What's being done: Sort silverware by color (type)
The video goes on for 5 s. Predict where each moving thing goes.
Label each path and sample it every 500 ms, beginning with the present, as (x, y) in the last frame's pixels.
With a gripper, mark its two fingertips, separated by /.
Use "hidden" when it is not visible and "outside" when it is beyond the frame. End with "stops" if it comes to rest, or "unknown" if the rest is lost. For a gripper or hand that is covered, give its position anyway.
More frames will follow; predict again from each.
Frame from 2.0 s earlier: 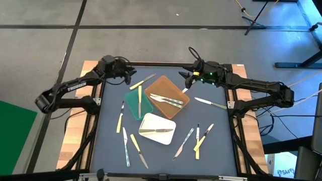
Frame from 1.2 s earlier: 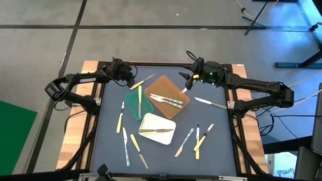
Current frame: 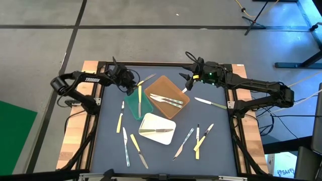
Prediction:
green plastic container: (138, 104) (138, 103) (138, 104) (138, 104) (132, 93) (131, 95) (131, 97) (127, 113) stops
yellow-handled knife: (140, 102) (139, 100) (139, 102) (139, 102) (139, 90) (145, 86) stops
robot's left gripper: (136, 85)/(137, 87) (137, 82)/(138, 85) (137, 81)/(139, 83) (137, 84)/(137, 86) (133, 82)/(134, 84) (134, 82)/(135, 85) (135, 80)/(136, 83) (137, 84)/(138, 87) (137, 84)/(139, 87) (131, 93)/(132, 96) (135, 107)/(135, 110)

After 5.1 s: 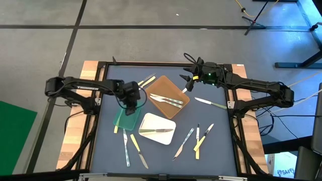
green plastic container: (127, 114) (132, 112) (135, 110) stops
robot's left gripper: (136, 106)/(137, 109) (143, 104)/(144, 107) (146, 95)/(147, 98) (142, 76)/(144, 79) (135, 72)/(138, 76) (134, 80)/(137, 83) (133, 84)/(136, 88) (133, 84)/(135, 87) (134, 84)/(134, 86) (133, 79)/(134, 80) (132, 80)/(134, 81)

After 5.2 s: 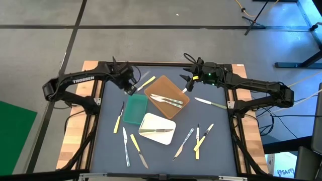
yellow-handled knife: (137, 82) (133, 102) (131, 112) stops
robot's left gripper: (130, 89)/(132, 90) (129, 108)/(130, 108) (125, 117)/(127, 118) (127, 115)/(129, 116) (129, 116)/(131, 117) (128, 115)/(132, 117) (140, 96)/(142, 96) (140, 68)/(143, 69) (145, 76)/(147, 78) (147, 82)/(149, 84) (147, 83)/(149, 85)

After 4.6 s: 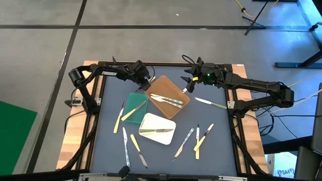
yellow-handled knife: (144, 85) (144, 85) (144, 85) (144, 85) (144, 85) (142, 80) (148, 67) (157, 61) (162, 63) (163, 64) (163, 66)
robot's left gripper: (147, 82)/(149, 84) (146, 82)/(148, 85) (144, 84)/(146, 86) (144, 85)/(145, 87) (144, 85)/(145, 86) (143, 80)/(144, 81) (148, 66)/(149, 66) (159, 59)/(160, 60) (163, 63)/(164, 64) (164, 64)/(164, 65) (164, 65)/(165, 66)
robot's right gripper: (181, 77)/(184, 71) (181, 76)/(184, 71) (181, 77)/(184, 71) (181, 77)/(184, 71) (181, 77)/(184, 71) (181, 76)/(184, 71) (180, 73)/(183, 68) (169, 64)/(172, 59) (167, 61)/(170, 56) (165, 62)/(167, 57) (165, 62)/(167, 57)

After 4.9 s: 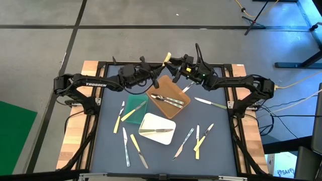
yellow-handled knife: (163, 66) (164, 67) (164, 67) (164, 67) (164, 67) (164, 66) (164, 68) (164, 73) (164, 77) (164, 80) (163, 84)
robot's left gripper: (164, 65)/(164, 66) (165, 67)/(165, 68) (164, 66)/(165, 68) (164, 67)/(165, 68) (164, 67)/(165, 68) (164, 66)/(166, 70) (163, 65)/(166, 70) (163, 76)/(166, 80) (154, 78)/(155, 82) (154, 84)/(155, 89) (157, 83)/(158, 89)
robot's right gripper: (165, 62)/(167, 57) (164, 63)/(167, 59) (165, 62)/(166, 60) (165, 62)/(165, 61) (165, 62)/(165, 61) (165, 61)/(166, 60) (166, 60)/(166, 60) (169, 61)/(169, 60) (162, 75)/(163, 74) (161, 82)/(161, 81) (159, 84)/(160, 83)

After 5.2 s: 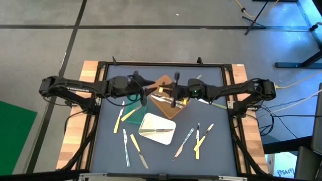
yellow-handled knife: (162, 86) (162, 89) (162, 91) (162, 90) (162, 90) (162, 88) (162, 86) (160, 86) (159, 86) (147, 91) (128, 102)
robot's left gripper: (155, 82)/(157, 87) (154, 95)/(156, 96) (157, 98)/(159, 98) (160, 100)/(162, 100) (163, 103)/(164, 103) (163, 102)/(164, 102) (163, 102)/(164, 102) (162, 103)/(163, 103) (161, 98)/(161, 98) (144, 105)/(144, 105) (119, 119)/(120, 119)
robot's right gripper: (159, 88)/(159, 87) (159, 96)/(159, 95) (158, 97)/(158, 96) (158, 96)/(158, 95) (158, 96)/(158, 95) (158, 96)/(158, 95) (159, 98)/(158, 94) (160, 92)/(161, 86) (162, 88)/(163, 83) (167, 85)/(167, 80) (168, 84)/(169, 79)

